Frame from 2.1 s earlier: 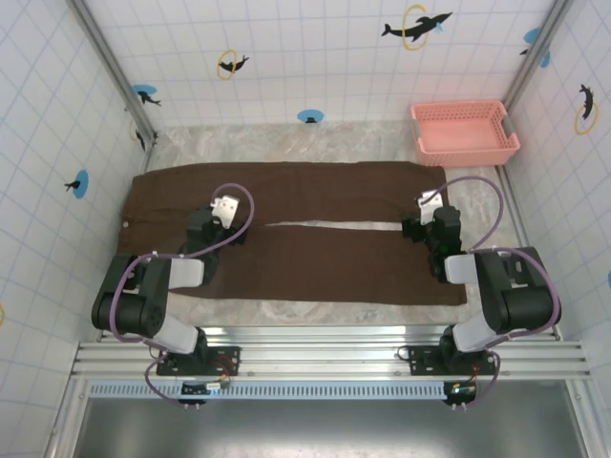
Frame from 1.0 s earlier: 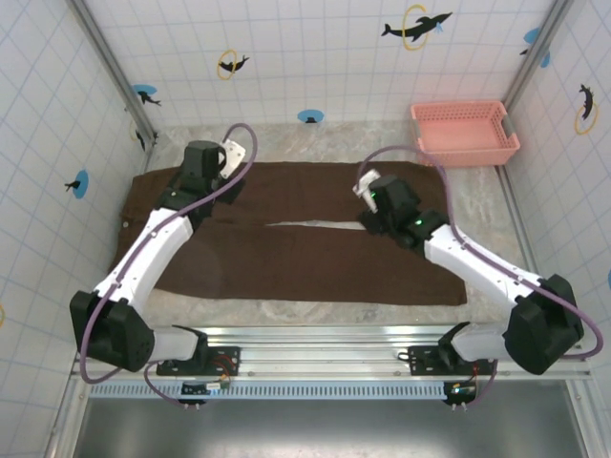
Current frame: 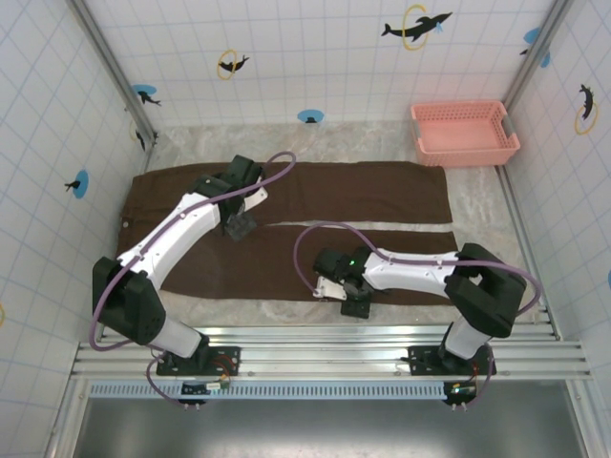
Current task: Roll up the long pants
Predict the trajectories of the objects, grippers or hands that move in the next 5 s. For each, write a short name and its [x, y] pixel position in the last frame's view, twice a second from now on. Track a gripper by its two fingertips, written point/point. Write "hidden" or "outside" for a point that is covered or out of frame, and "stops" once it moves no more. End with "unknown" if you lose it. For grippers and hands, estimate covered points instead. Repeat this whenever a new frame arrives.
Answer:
brown long pants: [284, 232] [284, 232] [284, 230] [284, 229] [284, 229] [284, 229] [284, 227] [283, 215] [280, 214] [278, 207] [278, 206]
robot's left gripper: [215, 199]/[237, 227] [215, 199]/[237, 227] [212, 202]/[235, 229] [200, 217]/[224, 245] [202, 209]/[225, 236] [202, 208]/[226, 235] [202, 209]/[227, 235] [202, 217]/[226, 243] [214, 228]/[233, 258] [221, 239]/[237, 269] [214, 245]/[214, 246]
robot's right gripper: [355, 312]/[358, 288] [359, 298]/[360, 288] [357, 272]/[358, 268] [349, 223]/[351, 220] [349, 272]/[357, 251] [355, 287]/[362, 265] [370, 280]/[371, 275] [381, 226]/[382, 225] [371, 216]/[371, 215] [368, 194]/[369, 194] [375, 198]/[375, 197]

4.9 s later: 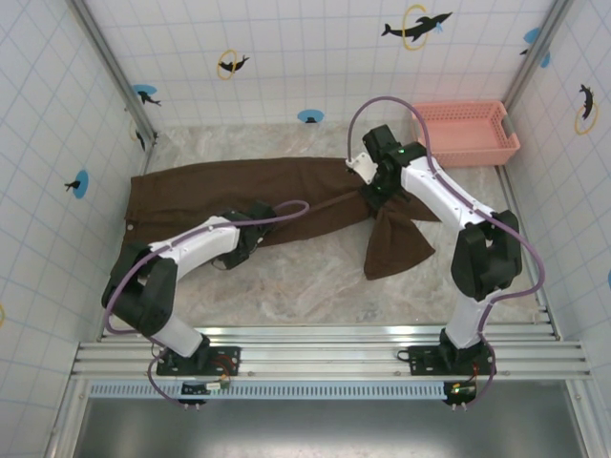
brown long pants: [278, 207] [280, 201] [281, 198] [283, 196] [283, 196] stops
robot's left gripper: [216, 249]/[216, 249] [209, 190]/[209, 191] [212, 169]/[212, 169] [218, 164]/[218, 164] [217, 158]/[225, 169] [204, 137]/[224, 161] [187, 140]/[213, 163] [186, 151]/[213, 173] [187, 151]/[214, 173] [189, 157]/[216, 179] [189, 163]/[215, 185]
robot's right gripper: [373, 196]/[374, 196] [380, 195]/[381, 194] [370, 179]/[371, 178] [367, 173]/[367, 172] [356, 172]/[370, 163] [374, 176]/[395, 161] [348, 231]/[368, 218] [343, 239]/[352, 233] [366, 227]/[366, 227] [412, 163]/[412, 163] [427, 146]/[427, 146]

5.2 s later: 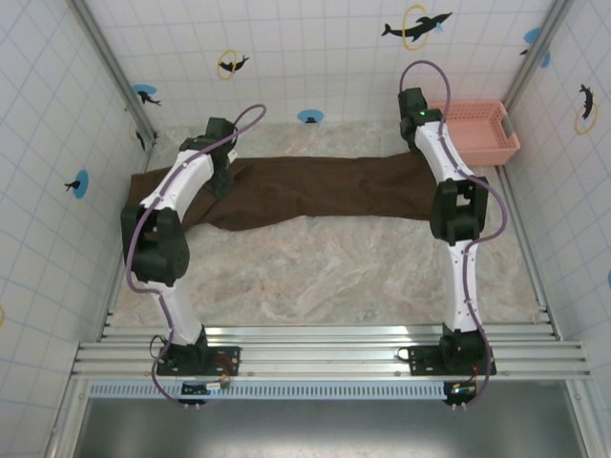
robot's left gripper: [188, 168]/[214, 189] [168, 187]/[191, 210] [167, 228]/[188, 248] [165, 236]/[182, 251] [158, 237]/[165, 242] [156, 220]/[157, 221] [140, 169]/[141, 169] [133, 178]/[134, 178] [115, 153]/[140, 162] [174, 164]/[205, 175] [209, 182]/[239, 187]
robot's right gripper: [432, 142]/[440, 138] [427, 144]/[452, 135] [411, 146]/[436, 138] [400, 143]/[424, 133] [383, 139]/[406, 127] [379, 144]/[401, 130] [367, 170]/[386, 156] [358, 179]/[377, 164] [370, 194]/[393, 179] [428, 208]/[458, 212] [429, 212]/[452, 221]

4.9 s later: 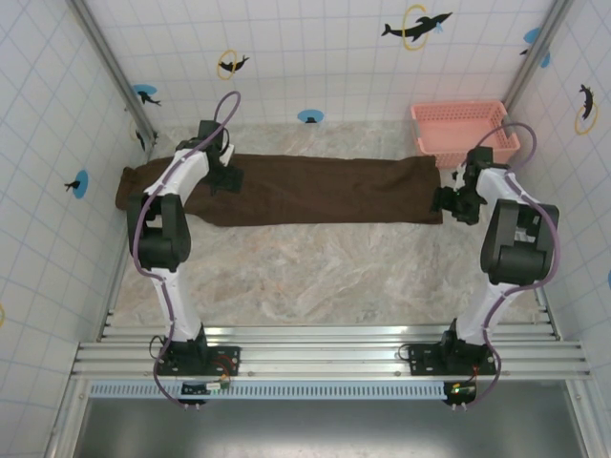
brown long pants: [281, 190] [281, 190] [282, 191] [295, 194] [326, 197] [323, 196] [313, 194] [304, 193] [287, 190] [276, 193] [273, 193]
robot's left gripper: [206, 181]/[236, 186] [211, 183]/[241, 188] [233, 186]/[261, 191] [292, 198]/[319, 200] [311, 202]/[337, 202] [325, 201]/[350, 200] [299, 198]/[325, 193] [175, 198]/[203, 186] [172, 205]/[198, 195] [175, 206]/[200, 195] [178, 206]/[203, 195]
robot's right gripper: [430, 210]/[455, 219] [427, 210]/[440, 216] [433, 215]/[435, 216] [471, 191]/[474, 192] [490, 186]/[491, 188] [444, 164]/[446, 165] [397, 126]/[399, 127] [317, 133]/[319, 133] [266, 121]/[268, 121] [225, 147]/[227, 147] [212, 149]/[214, 149]

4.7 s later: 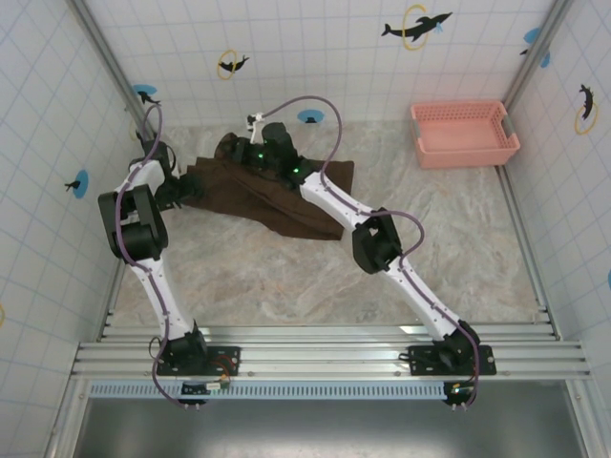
brown long pants: [274, 193] [273, 193] [272, 193] [271, 194] [271, 194] [274, 196] [280, 200] [288, 203] [294, 208] [301, 217] [305, 222]
robot's left gripper: [176, 206]/[201, 195] [178, 206]/[203, 195] [151, 202]/[182, 195] [138, 195]/[171, 190] [189, 182]/[222, 186] [208, 187]/[238, 198] [228, 182]/[253, 200] [240, 176]/[260, 197] [251, 181]/[253, 183] [229, 151]/[239, 160] [205, 157]/[230, 175]
robot's right gripper: [221, 144]/[222, 145] [204, 162]/[209, 164] [205, 168]/[217, 173] [311, 127]/[333, 129] [336, 212]/[356, 215] [329, 210]/[336, 211] [339, 221]/[341, 221] [341, 225]/[343, 225] [346, 237]/[348, 237] [356, 252]/[357, 252] [355, 259]/[375, 257]

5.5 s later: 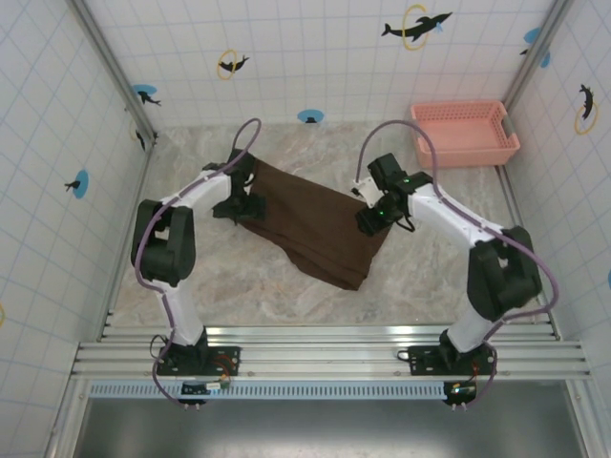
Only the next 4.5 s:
robot's left gripper: [227, 215]/[258, 217] [242, 212]/[271, 207] [255, 194]/[283, 189] [264, 187]/[292, 186] [210, 151]/[243, 159] [202, 190]/[234, 198] [208, 204]/[239, 216] [206, 206]/[236, 222] [204, 204]/[236, 216] [202, 204]/[234, 216]
robot's right gripper: [360, 229]/[377, 218] [342, 252]/[355, 236] [317, 267]/[333, 252] [296, 284]/[313, 267] [333, 298]/[342, 264] [326, 303]/[328, 275] [317, 295]/[316, 285] [320, 298]/[319, 284] [329, 307]/[327, 289] [323, 297]/[321, 277]

